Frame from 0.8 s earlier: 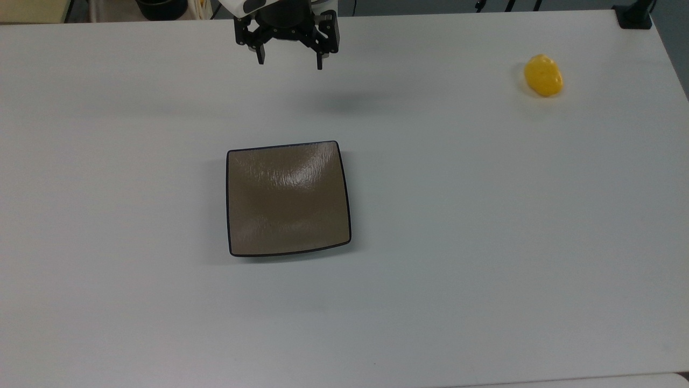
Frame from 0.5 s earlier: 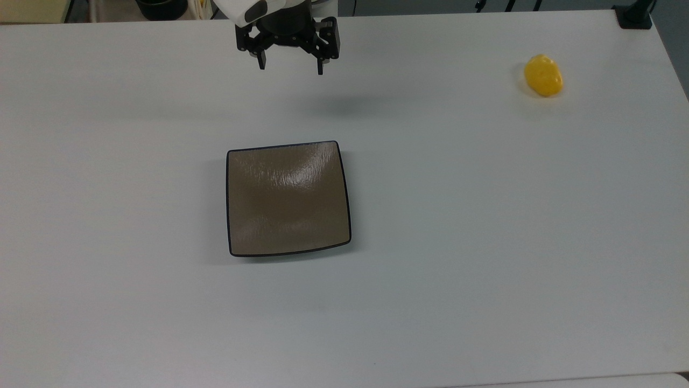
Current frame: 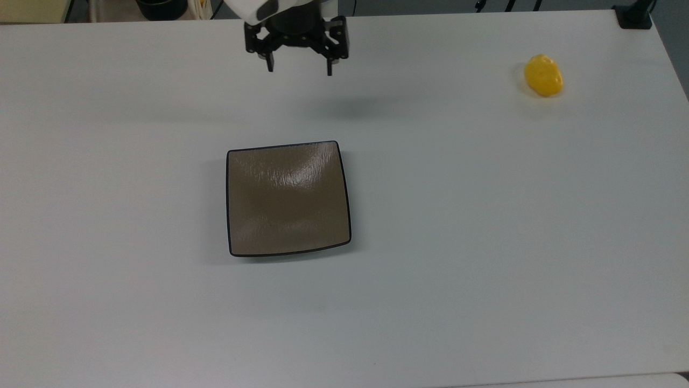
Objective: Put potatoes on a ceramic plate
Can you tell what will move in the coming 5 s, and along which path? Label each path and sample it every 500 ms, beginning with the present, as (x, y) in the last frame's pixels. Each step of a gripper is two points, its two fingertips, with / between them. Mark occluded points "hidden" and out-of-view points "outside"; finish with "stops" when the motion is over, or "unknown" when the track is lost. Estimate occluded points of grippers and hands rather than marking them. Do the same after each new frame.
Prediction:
yellow potato: (544, 75) (544, 75) (544, 75) (544, 75) (544, 75) (544, 76) (548, 76) (553, 74) (533, 74) (461, 107) (393, 138)
gripper: (275, 68)/(328, 72) (356, 64)/(410, 67) (447, 36)/(501, 37) (512, 42)/(563, 34) (526, 57)/(572, 44) (526, 74)/(567, 60) (535, 80)/(562, 70) (541, 77)/(569, 66) (516, 77)/(546, 67) (439, 109)/(473, 102) (361, 136)/(396, 133)

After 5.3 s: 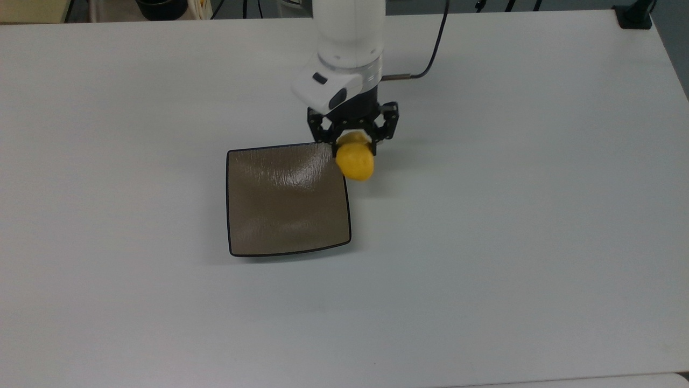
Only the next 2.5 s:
yellow potato: (354, 156) (273, 193) (296, 193) stops
gripper: (337, 155)/(372, 153) (313, 169)/(364, 168) (299, 145)/(350, 147) (295, 113)/(343, 115) (267, 66)/(318, 70) (261, 57)/(311, 61)

